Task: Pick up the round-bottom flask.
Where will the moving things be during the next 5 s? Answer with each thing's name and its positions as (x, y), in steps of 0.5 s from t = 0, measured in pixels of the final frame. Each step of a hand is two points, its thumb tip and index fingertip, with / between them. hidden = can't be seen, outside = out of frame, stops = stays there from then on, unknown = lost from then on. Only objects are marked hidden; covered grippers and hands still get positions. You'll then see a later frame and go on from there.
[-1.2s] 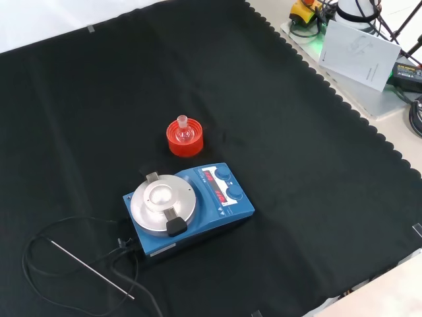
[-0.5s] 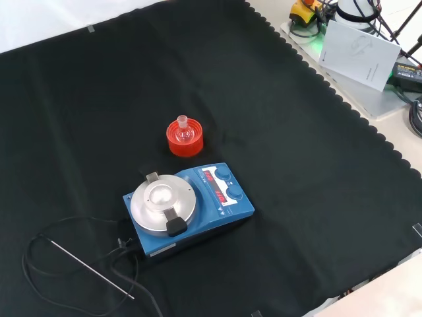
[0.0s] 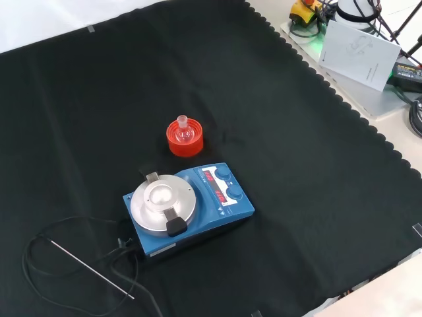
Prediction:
white five-fingered robot hand: outside outside outside (221, 3)/(182, 0) (217, 27)/(177, 24) (213, 51)/(172, 48) (208, 65)/(167, 62) (203, 76)/(163, 74) (199, 86)/(159, 85) (195, 95)/(154, 94) (193, 102)/(154, 104)

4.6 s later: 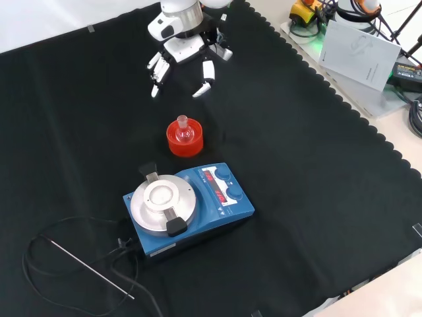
white five-fingered robot hand: (194, 96)/(153, 96) (193, 104)/(154, 106) (193, 109)/(160, 112) (194, 113)/(163, 116) (193, 115)/(163, 118) (194, 118)/(163, 121) (194, 121)/(164, 123) (194, 122)/(166, 124) (193, 123)/(169, 125) (193, 125)/(173, 125) (192, 124)/(177, 122)

